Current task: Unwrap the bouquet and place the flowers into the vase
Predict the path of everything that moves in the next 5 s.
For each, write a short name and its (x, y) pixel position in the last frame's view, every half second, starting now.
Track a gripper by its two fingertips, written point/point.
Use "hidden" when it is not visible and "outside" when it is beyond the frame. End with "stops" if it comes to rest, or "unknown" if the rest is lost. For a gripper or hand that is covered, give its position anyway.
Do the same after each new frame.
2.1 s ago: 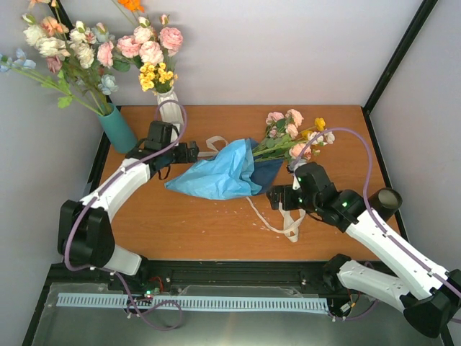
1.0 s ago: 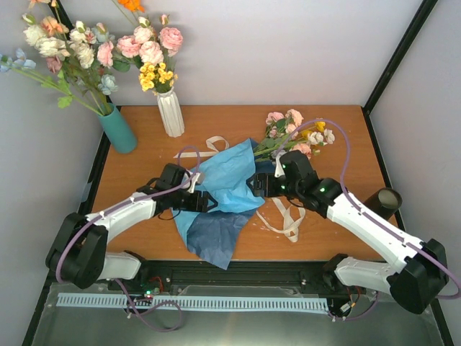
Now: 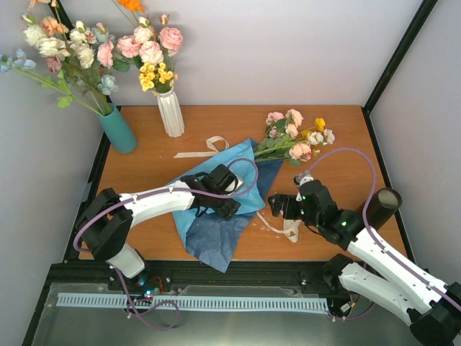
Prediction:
blue wrapping paper: (223, 197) (223, 197) (223, 197) (224, 197) (228, 199) (228, 197) (223, 189) (219, 183) (215, 180) stops
robot's left gripper: (219, 197)/(236, 211) (212, 202)/(220, 222) (214, 200)/(219, 215) (222, 207)/(222, 207) (232, 203)/(232, 203) (219, 154)/(219, 154) (200, 130)/(201, 131) (169, 112)/(194, 120) (156, 137)/(185, 139) (154, 173)/(182, 174) (157, 171)/(184, 172)
robot's right gripper: (269, 198)/(294, 200) (271, 202)/(296, 203) (273, 204)/(298, 205) (274, 205)/(299, 207) (274, 201)/(298, 203) (265, 199)/(287, 201) (260, 197)/(282, 198) (258, 196)/(281, 196) (230, 185)/(249, 187) (210, 174)/(226, 179) (209, 173)/(222, 178)

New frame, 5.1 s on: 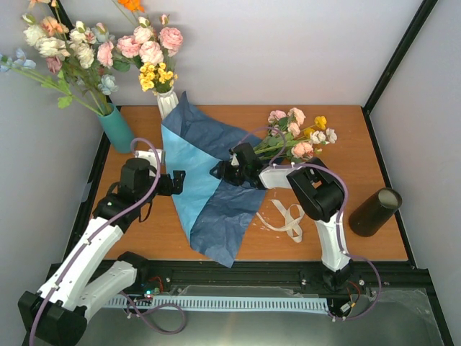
blue wrapping paper: (213, 178) (213, 178) (208, 178) (204, 177) (200, 179) (195, 182) (195, 182) stops
robot's left gripper: (157, 171)/(184, 173) (157, 170)/(184, 172) (141, 166)/(170, 166) (133, 166)/(163, 165) (133, 159)/(164, 161) (177, 143)/(201, 155) (216, 138)/(228, 146) (236, 148)/(243, 155) (241, 157)/(243, 159) (238, 156)/(243, 162) (241, 150)/(244, 153)
robot's right gripper: (210, 173)/(219, 177) (209, 172)/(209, 172) (157, 175)/(158, 175) (142, 208)/(146, 207) (153, 193)/(166, 186) (237, 169)/(262, 165) (264, 172)/(290, 172) (270, 170)/(295, 171) (270, 170)/(296, 172) (319, 143)/(349, 155) (364, 167)/(392, 185)

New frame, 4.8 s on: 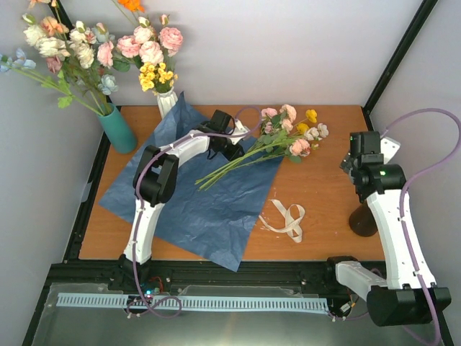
dark cylindrical vase: (375, 212) (375, 212) (375, 212) (375, 212) (372, 210) (364, 195) (355, 172) (354, 164) stops
robot's left gripper: (240, 152)/(243, 155) (243, 150)/(247, 155) (240, 158)/(245, 163) (241, 158)/(245, 162) (241, 158)/(245, 162) (240, 157)/(244, 162) (241, 145)/(246, 151) (252, 160)/(255, 166) (248, 164)/(251, 170) (250, 159)/(253, 166) (250, 161)/(253, 167)
robot's right gripper: (357, 160)/(386, 177) (369, 178)/(397, 196) (371, 181)/(399, 200) (369, 188)/(390, 202) (372, 187)/(374, 189) (363, 171)/(365, 172) (354, 151)/(357, 153) (350, 142)/(354, 144) (349, 138)/(361, 143) (349, 130)/(368, 138) (347, 128)/(368, 138)

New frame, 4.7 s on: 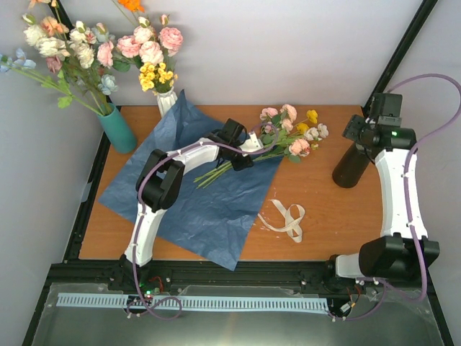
peach rose stem: (273, 156) (273, 154) (274, 137) (278, 111) (286, 98) (289, 91) (317, 76) (365, 59) (401, 49) (398, 63) (389, 82)
robot's left gripper: (249, 158)/(252, 166) (250, 163)/(251, 166) (254, 142)/(254, 143) (256, 127)/(256, 128) (259, 123)/(259, 123) (261, 132)/(262, 133) (239, 134)/(251, 152) (194, 161)/(215, 174) (181, 186)/(203, 195) stops
robot's right gripper: (350, 128)/(370, 137) (345, 129)/(365, 139) (333, 122)/(357, 132) (312, 112)/(330, 117) (279, 120)/(291, 121) (259, 114)/(260, 114) (282, 100)/(283, 100) (338, 75)/(340, 75) (395, 72)/(397, 72) (392, 82)/(394, 83) (385, 99)/(387, 99)

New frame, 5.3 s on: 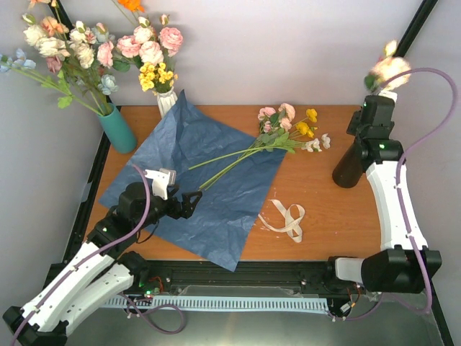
peach rose stem: (376, 102) (364, 107) stops
white flower stem: (268, 149) (268, 149) (268, 149) (268, 149) (268, 149) (268, 149) (268, 149) (267, 147) (264, 135) (267, 116) (271, 97)
pink rose stem: (259, 141) (259, 141) (259, 141) (259, 141) (259, 141) (259, 141) (259, 141) (258, 140) (254, 133) stops
yellow flower stem: (269, 146) (269, 146) (269, 146) (269, 146) (269, 146) (269, 146) (269, 146) (269, 144) (264, 136) stops
robot's left gripper: (180, 187)/(202, 194) (180, 187)/(202, 194) (187, 176)/(210, 184) (201, 156)/(222, 166) (208, 156)/(225, 167) (219, 147)/(228, 158) (224, 148)/(231, 157) (226, 153)/(229, 156) (227, 150)/(228, 151) (228, 138)/(229, 138) (232, 140)/(233, 140)
robot's right gripper: (366, 116)/(378, 120) (348, 119)/(379, 129) (341, 114)/(372, 125) (314, 135)/(337, 143) (293, 148)/(314, 154) (289, 157)/(309, 163) (288, 164)/(308, 170) (288, 167)/(309, 172) (289, 167)/(310, 172) (290, 166)/(312, 172) (289, 159)/(307, 163)

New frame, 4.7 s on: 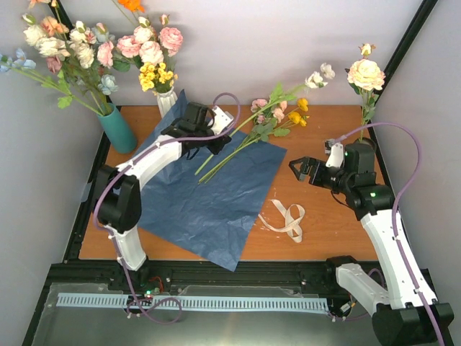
white flower stem: (268, 108) (275, 97) (285, 99) (287, 97) (287, 83) (302, 59) (358, 31) (406, 25) (418, 41) (408, 64) (401, 76)
robot's left gripper: (228, 138)/(229, 139) (237, 145)/(237, 145) (246, 159)/(246, 160) (242, 166)/(242, 167) (225, 158)/(234, 169) (190, 160)/(214, 172) (180, 175)/(204, 184) (180, 183)/(203, 190) stops
robot's right gripper: (291, 164)/(312, 170) (286, 155)/(302, 158) (264, 141)/(277, 140) (247, 133)/(251, 133) (249, 123)/(250, 123) (276, 92)/(277, 92) (332, 59)/(333, 59) (395, 42)/(397, 42) (405, 67)/(407, 67) (390, 88)/(392, 89) (376, 111)/(378, 111)

